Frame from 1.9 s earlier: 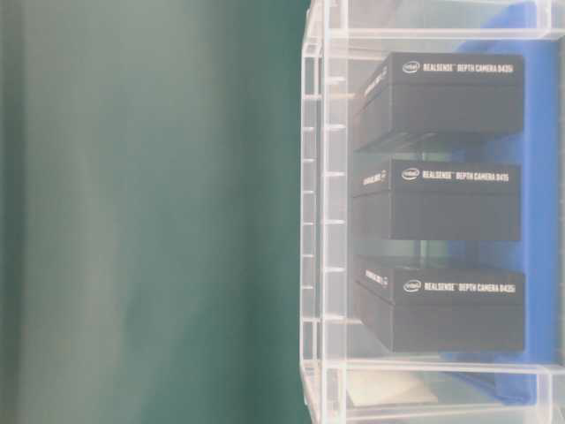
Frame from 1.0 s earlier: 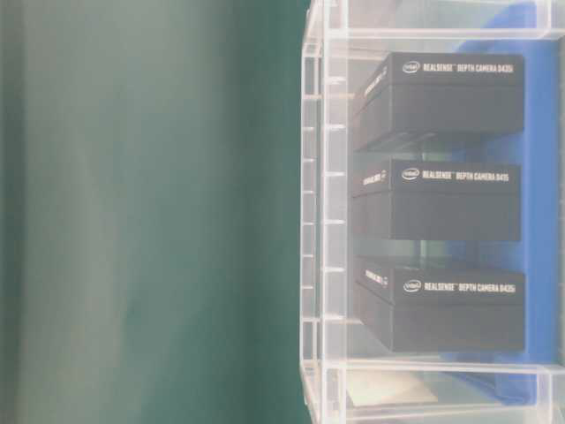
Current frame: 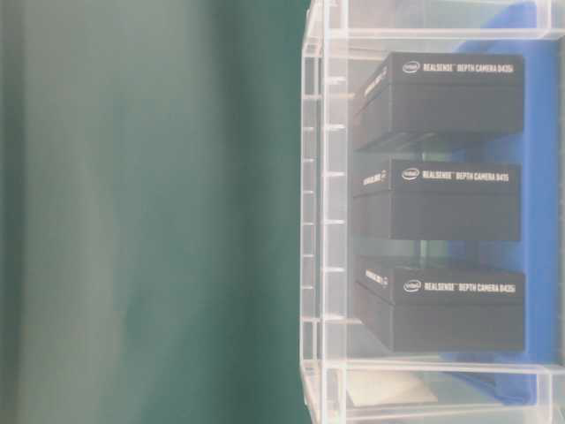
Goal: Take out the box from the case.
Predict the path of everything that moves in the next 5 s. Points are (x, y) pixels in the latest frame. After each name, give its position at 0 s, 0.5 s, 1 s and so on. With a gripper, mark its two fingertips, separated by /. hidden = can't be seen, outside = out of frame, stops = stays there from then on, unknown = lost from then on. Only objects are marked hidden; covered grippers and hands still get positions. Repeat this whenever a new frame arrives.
robot's right gripper: outside outside outside outside outside outside outside outside outside outside (239, 100)/(252, 5)

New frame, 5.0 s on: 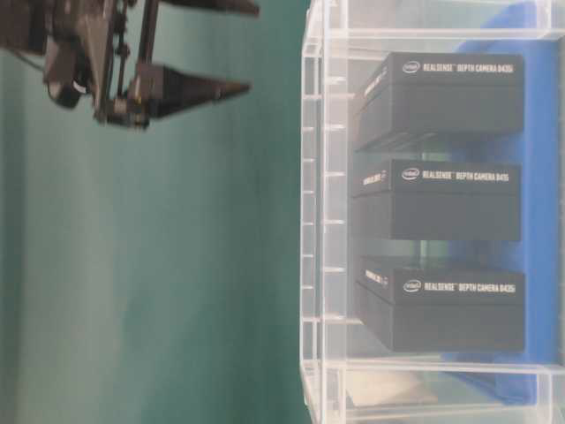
robot's right gripper: (239, 100)/(252, 5) (254, 191)/(271, 95) (259, 250)/(282, 153) (265, 258)/(288, 160) (268, 257)/(290, 159) (272, 259)/(293, 161) (286, 260)/(305, 162) (319, 261)/(332, 162) (345, 256)/(353, 157) (357, 257)/(367, 160) (379, 262)/(387, 165)

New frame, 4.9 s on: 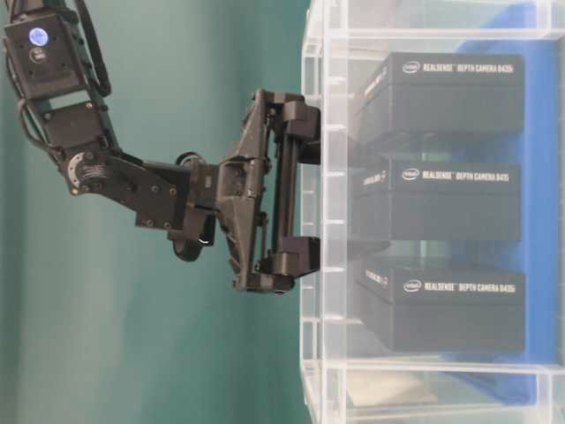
black RealSense D415 box: (433, 200) (433, 201) (431, 194) (430, 188) (365, 188) (260, 193) (221, 195) stops
robot's right gripper: (372, 260)/(380, 163) (389, 261)/(397, 164) (389, 242)/(394, 172) (389, 241)/(393, 171) (324, 235)/(331, 165) (222, 239)/(232, 172) (170, 244)/(183, 176) (167, 236)/(178, 168) stops

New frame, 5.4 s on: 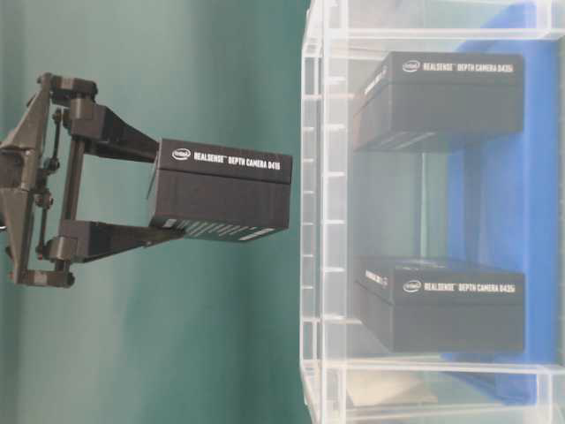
black RealSense D415 box: (220, 189) (219, 182) (213, 161) (208, 141) (246, 125) (364, 118) (511, 119) (563, 120) (563, 124) (563, 136) (563, 146)
robot's right gripper: (166, 235)/(175, 164) (155, 235)/(163, 154) (126, 237)/(140, 136) (105, 225)/(126, 99) (124, 226)/(142, 95) (242, 224)/(252, 89) (443, 220)/(458, 78) (554, 210)/outside (554, 217)/outside (538, 231)/(562, 47) (527, 241)/(554, 57)

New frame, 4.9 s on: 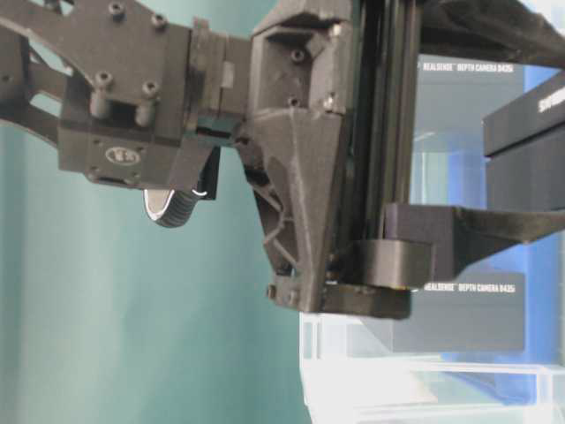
robot's right gripper: (530, 236)/(557, 53) (398, 273)/(438, 90) (207, 243)/(241, 70) (230, 173)/outside outside outside outside outside outside stops

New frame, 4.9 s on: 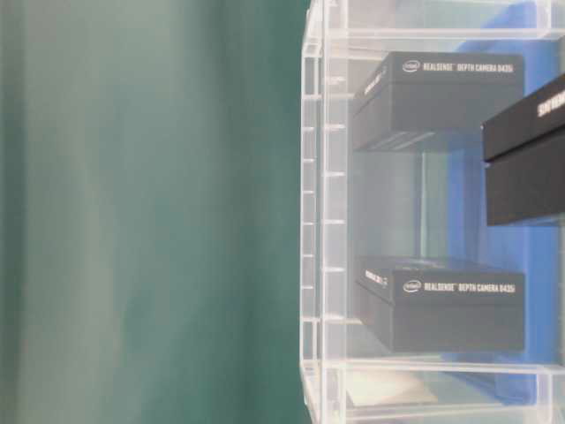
robot's left gripper: outside outside (197, 406)/(173, 311) (210, 331)/(186, 234) (211, 338)/(192, 241) (213, 339)/(194, 242) (216, 341)/(198, 244) (253, 346)/(239, 249) (298, 355)/(288, 258) (353, 343)/(347, 248) (371, 339)/(367, 247)

